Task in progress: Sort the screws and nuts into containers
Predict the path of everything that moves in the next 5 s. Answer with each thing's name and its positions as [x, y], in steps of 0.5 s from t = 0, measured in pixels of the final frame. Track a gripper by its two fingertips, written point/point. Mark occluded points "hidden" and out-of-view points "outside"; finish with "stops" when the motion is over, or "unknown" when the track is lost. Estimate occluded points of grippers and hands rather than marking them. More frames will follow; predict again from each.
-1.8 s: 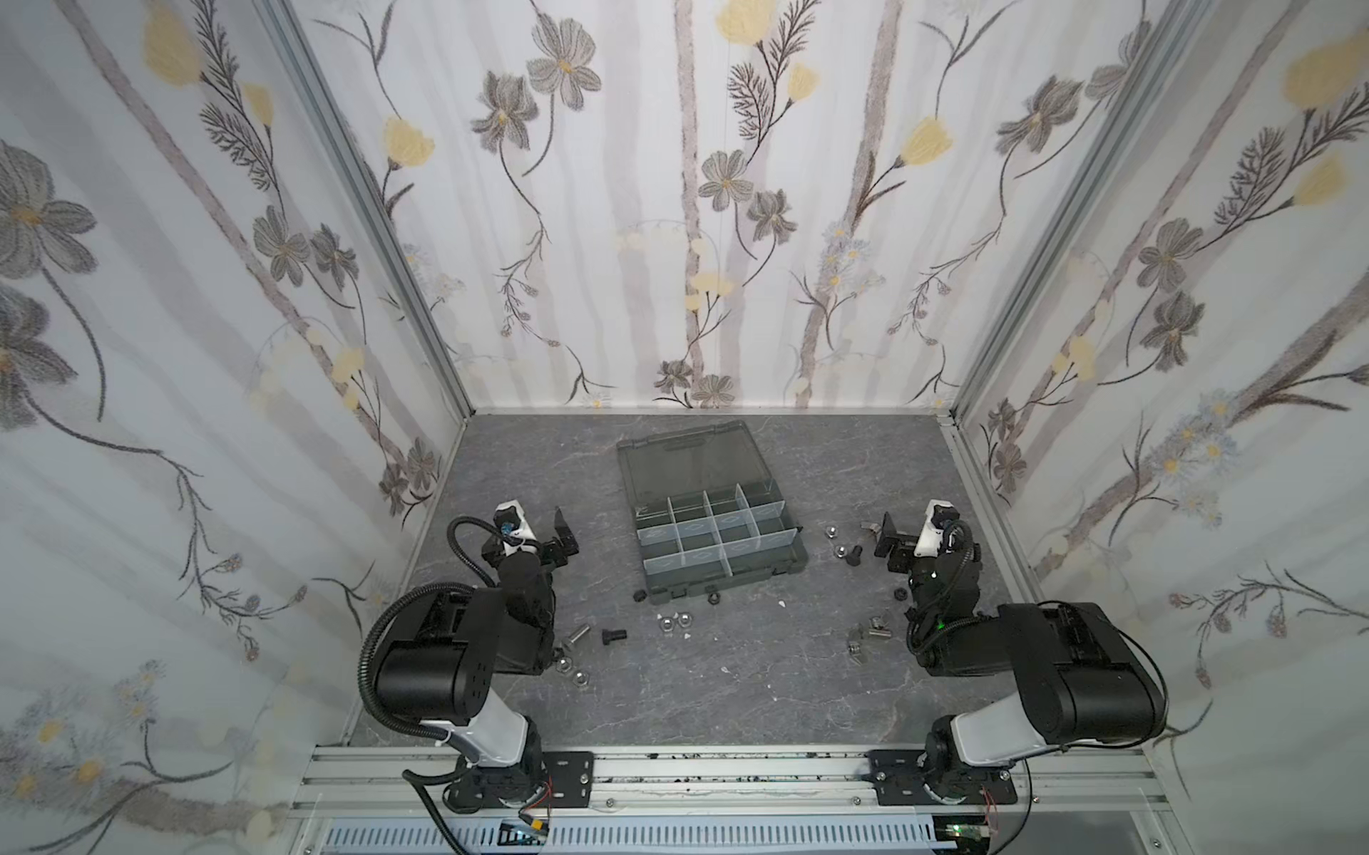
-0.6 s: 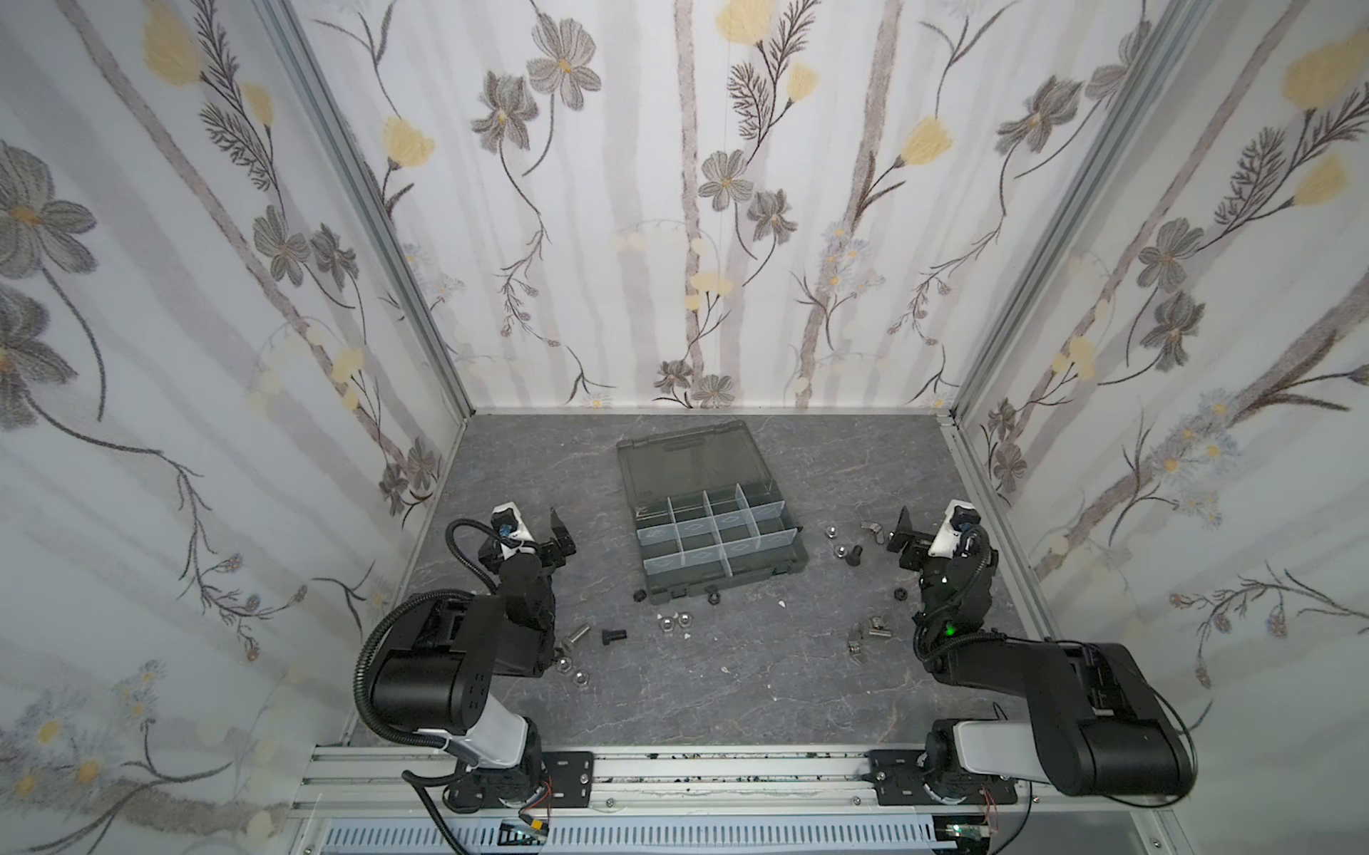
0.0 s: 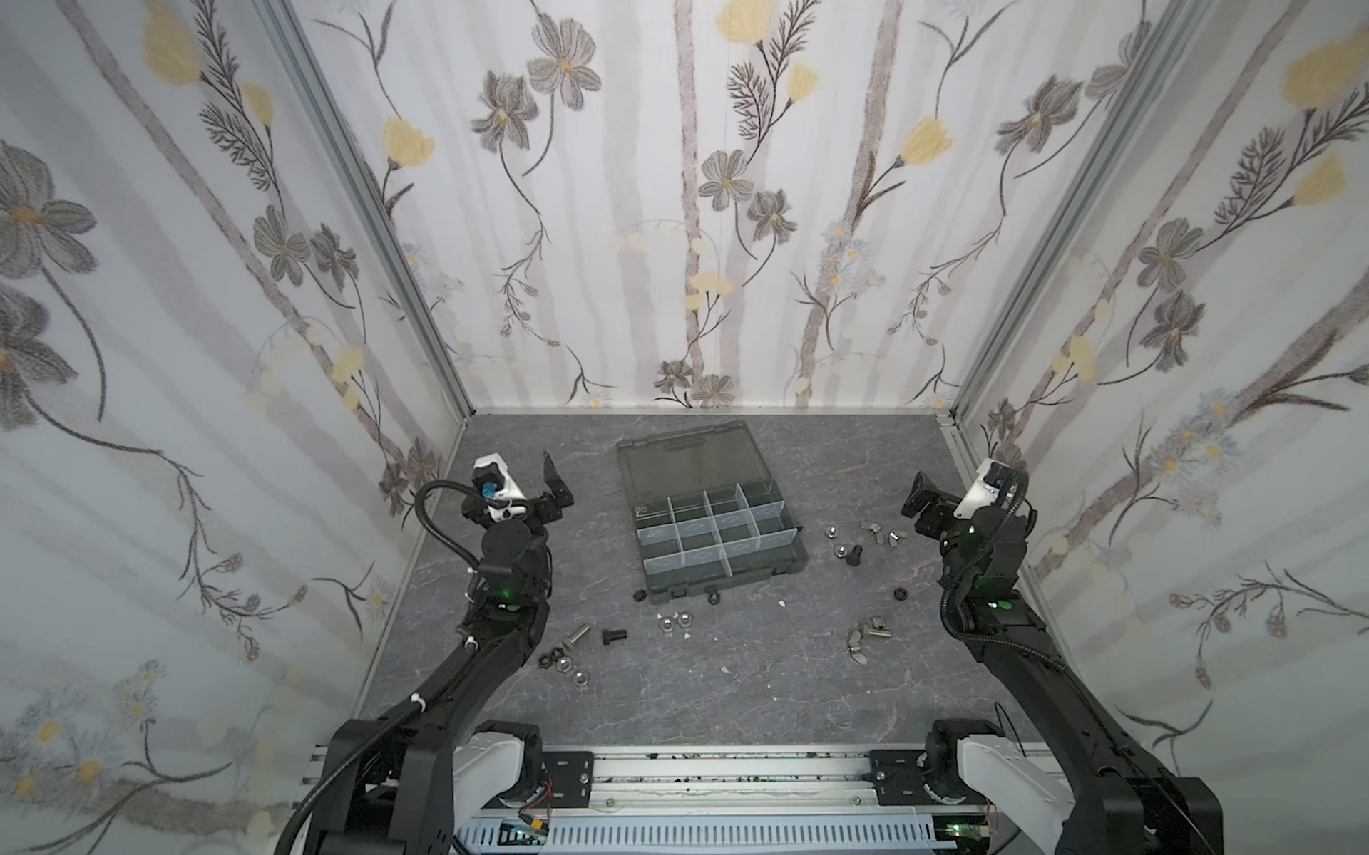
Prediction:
left gripper: [496, 457]/[545, 451] [607, 457]/[622, 453] [644, 511]/[650, 528] [659, 513]/[663, 522] [655, 517]/[659, 525] [651, 521]/[654, 528] [648, 524]/[650, 530] [648, 524]/[650, 532] [643, 522]/[649, 536] [635, 527]/[643, 546] [628, 535]/[637, 558]
right gripper: [918, 472]/[943, 489] [858, 509]/[860, 534] [836, 504]/[836, 528] [798, 504]/[800, 528] [796, 502]/[798, 526] [793, 500]/[795, 523] [790, 503]/[793, 526] [788, 517]/[791, 535] [787, 523]/[790, 535] [786, 516]/[789, 527] [777, 509]/[781, 519]

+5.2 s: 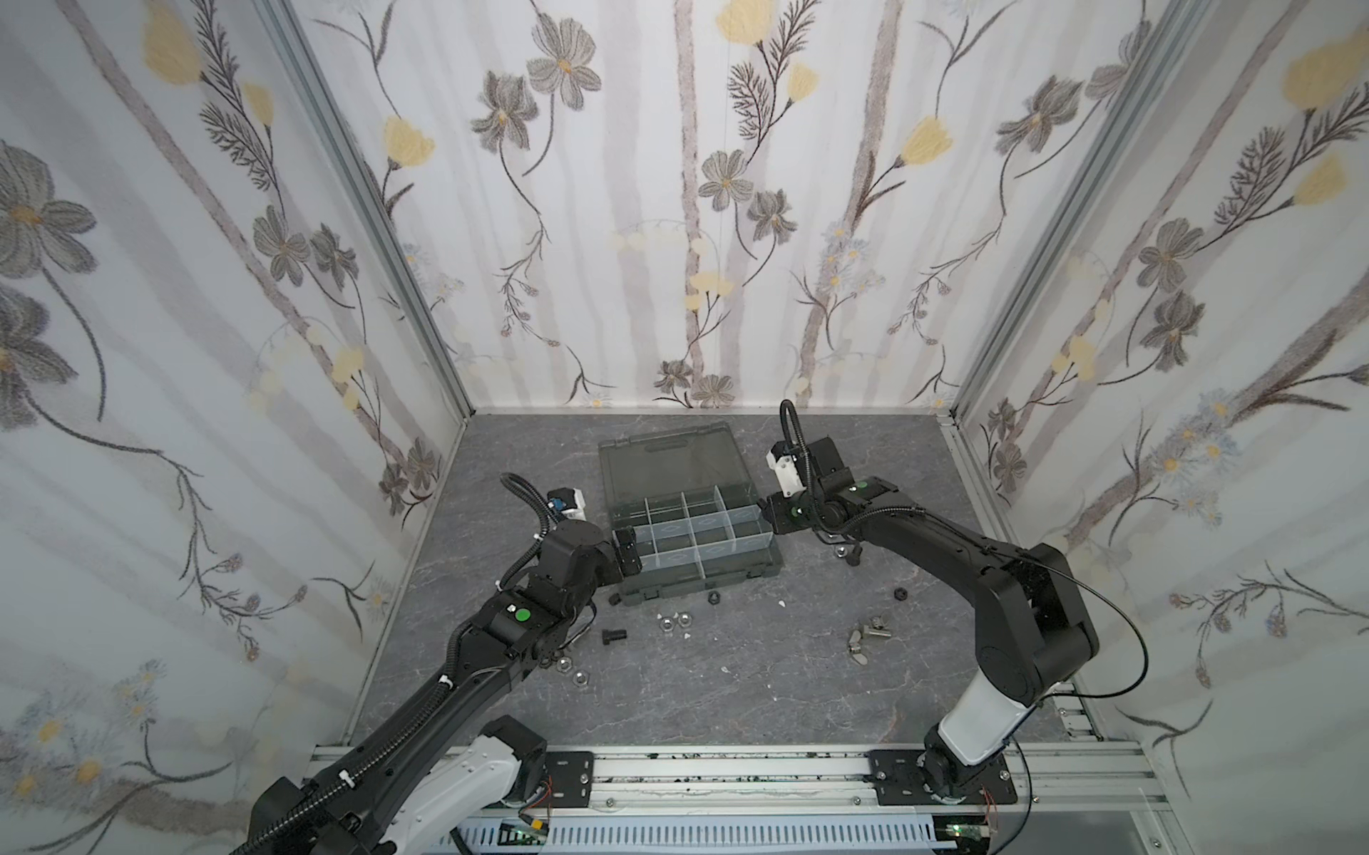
black bolt: [768, 515] [749, 524] stops
left gripper: [627, 539]/[635, 562] [623, 542]/[632, 567] [611, 530]/[622, 556] [601, 544]/[609, 571] [610, 588]/[617, 611] [629, 616]/[634, 636] [631, 625]/[637, 641] [630, 630]/[635, 641] [635, 627]/[640, 635] [642, 615]/[648, 622] [650, 604]/[656, 610]
right gripper: [764, 509]/[768, 519] [745, 517]/[749, 528] [740, 515]/[746, 533] [745, 507]/[758, 537] [752, 512]/[773, 551] [773, 517]/[792, 560] stops

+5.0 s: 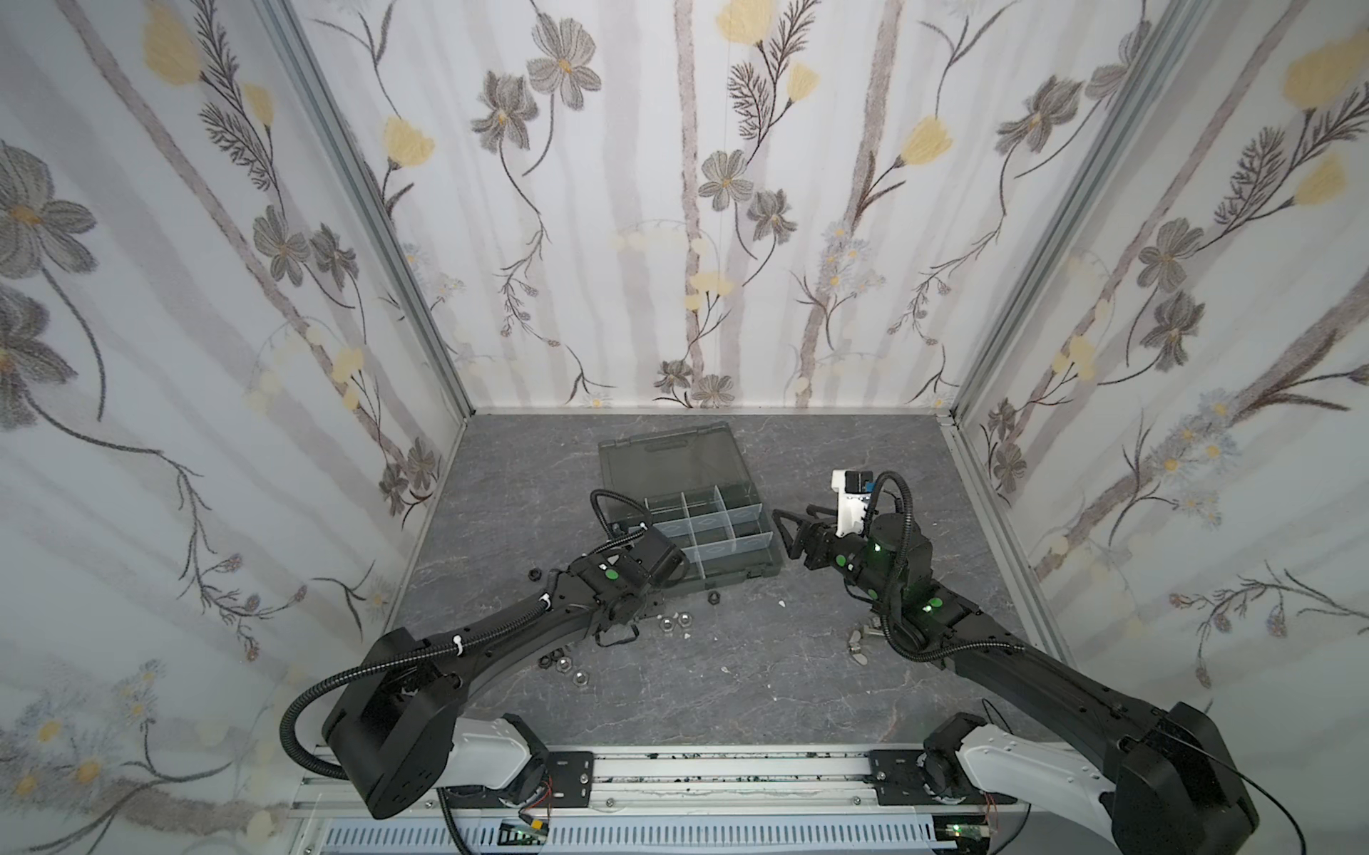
left gripper: [650, 603]/[657, 609] [704, 545]/[710, 549] [751, 526]/[757, 528] [749, 528]/[757, 530] [755, 522]/[772, 524] [734, 523]/[751, 535] [706, 533]/[711, 564] [682, 552]/[683, 584] [671, 572]/[670, 606] stops
right gripper: [772, 513]/[791, 556] [798, 519]/[815, 564] [806, 543]/[828, 584] [809, 545]/[830, 588] [815, 543]/[834, 586] [829, 551]/[838, 584] [844, 550]/[849, 576] [852, 539]/[851, 562] [853, 542]/[851, 562] stops

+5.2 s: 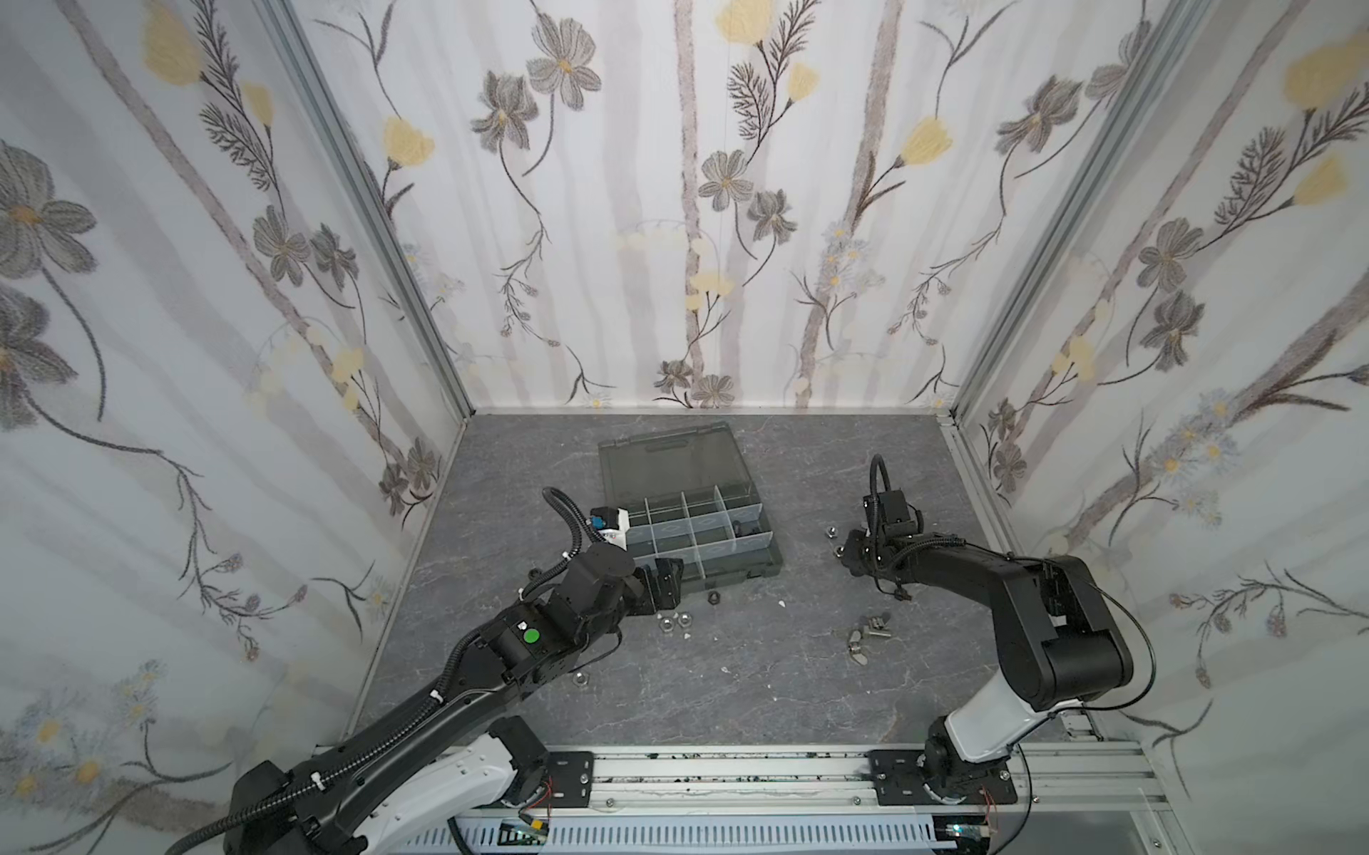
black bolt: [849, 558] [849, 550] [809, 521] [759, 507] [743, 518] stops
left gripper: [676, 571]/[672, 605] [678, 565]/[676, 599] [662, 578]/[664, 612] [649, 591]/[651, 625] [646, 597]/[647, 631] [650, 595]/[652, 629] [660, 588]/[661, 622] stops
right gripper: [845, 551]/[847, 562] [845, 543]/[847, 554] [807, 515]/[809, 526] [754, 503]/[756, 514] [741, 504]/[745, 520] [754, 501]/[758, 520] [798, 499]/[803, 517] [845, 500]/[851, 517] [858, 504]/[864, 521] [854, 511]/[859, 527] [850, 518]/[855, 533]

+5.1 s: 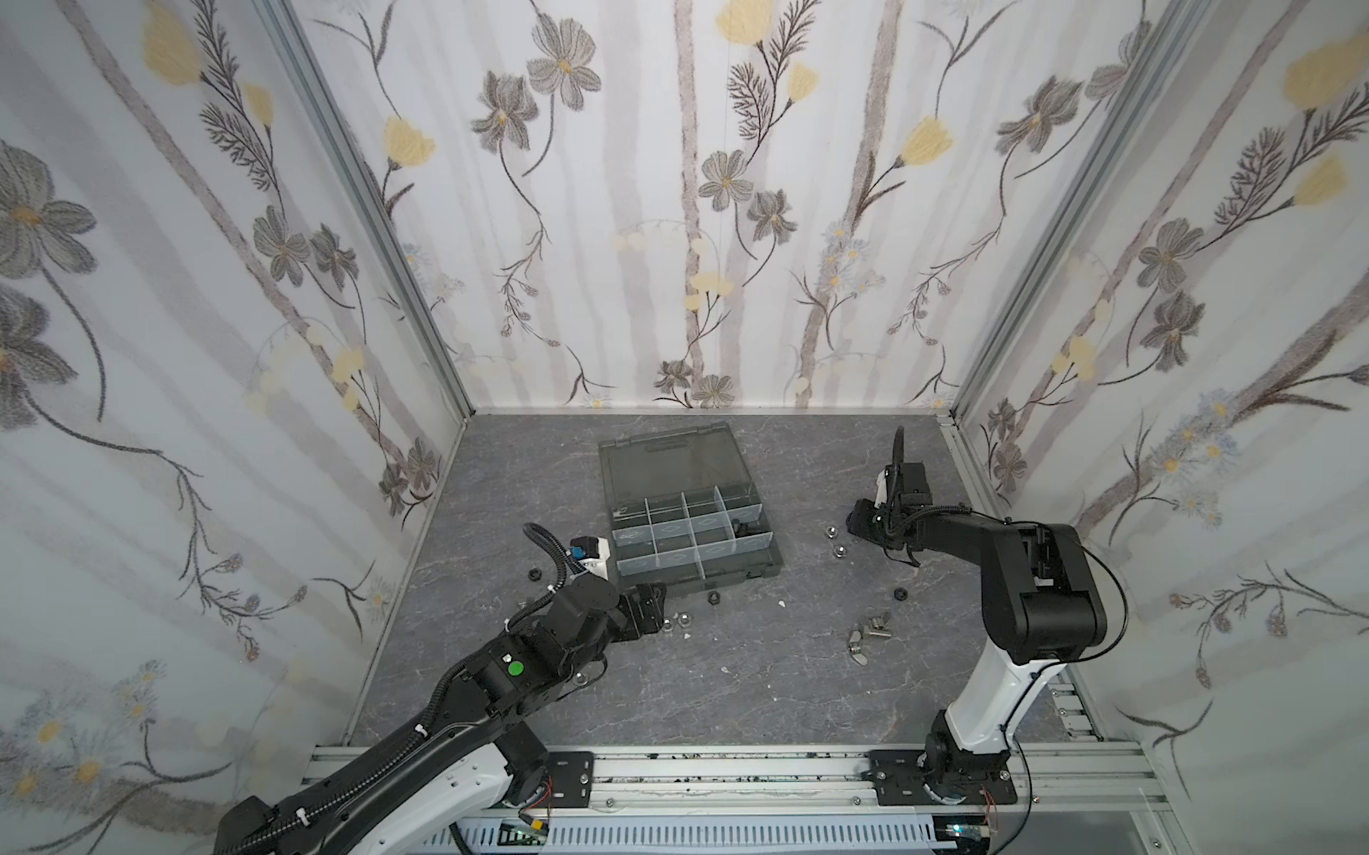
left gripper: [661, 592]/[659, 626] [661, 592]/[659, 626] [663, 590]/[661, 624] [663, 592]/[661, 626] [657, 601]/[655, 635] [657, 601]/[655, 635] [694, 603]/[689, 637] [737, 608]/[729, 642] [804, 627]/[793, 658] [864, 649]/[849, 674] [880, 659]/[868, 682]
right gripper: [849, 519]/[853, 534] [853, 526]/[858, 537] [853, 524]/[856, 532] [815, 509]/[817, 517] [740, 507]/[742, 515] [708, 524]/[712, 534] [747, 508]/[757, 526] [799, 491]/[813, 517] [863, 478]/[874, 509] [899, 475]/[907, 507] [905, 476]/[911, 508]

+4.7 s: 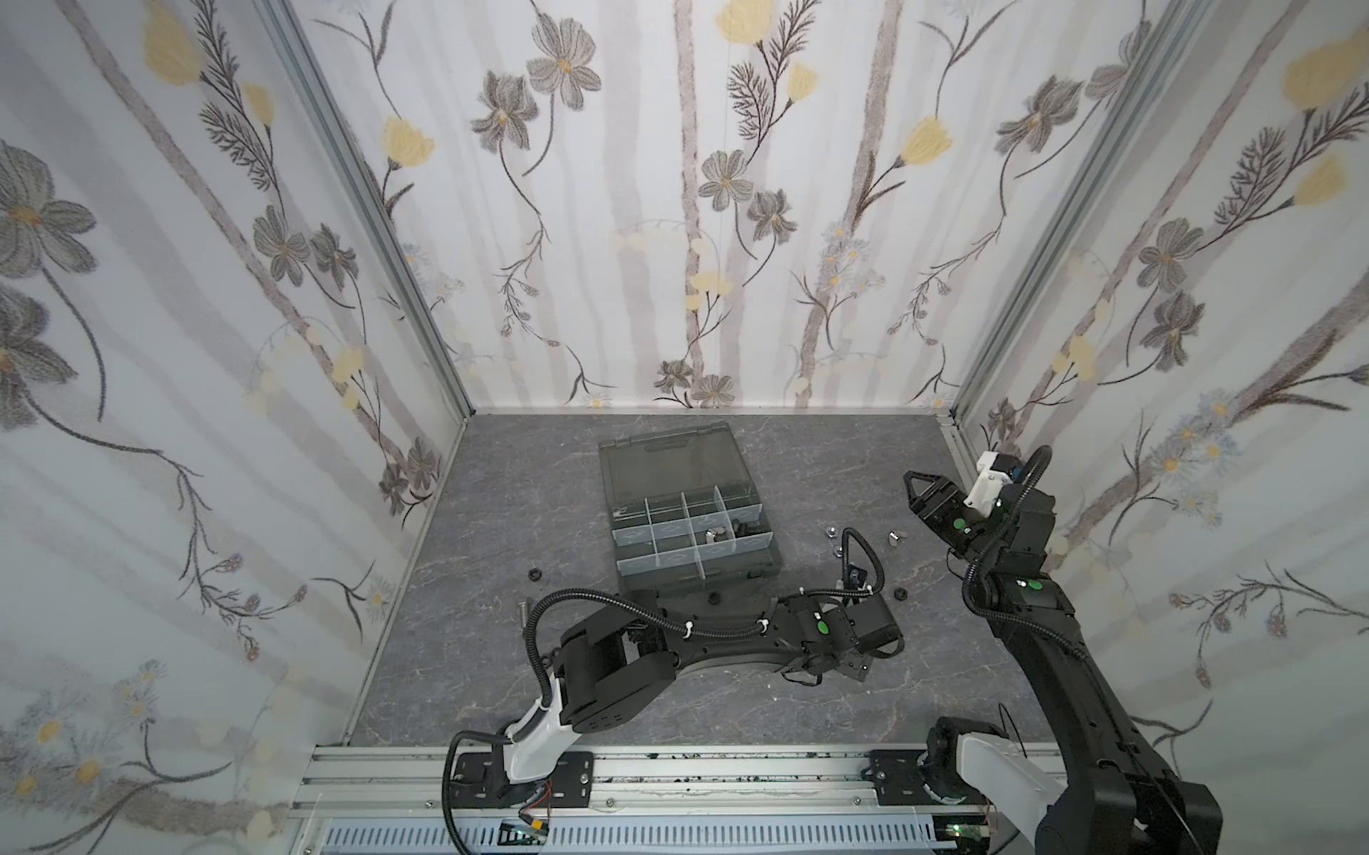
left gripper: [875, 656]/[862, 680] [883, 660]/[873, 684] [877, 660]/[864, 682] [870, 650]/[858, 671] [867, 643]/[858, 662] [862, 639]/[853, 656] [858, 644]/[853, 654] [854, 645]/[850, 653] [836, 631]/[832, 640] [802, 603]/[797, 611] [749, 567]/[743, 574]
right gripper: [905, 475]/[911, 507] [905, 477]/[911, 509] [901, 477]/[909, 511] [902, 477]/[911, 511] [897, 477]/[908, 511] [894, 479]/[905, 511] [894, 479]/[903, 511] [894, 479]/[903, 511] [894, 479]/[903, 511] [873, 487]/[885, 519] [835, 502]/[852, 534]

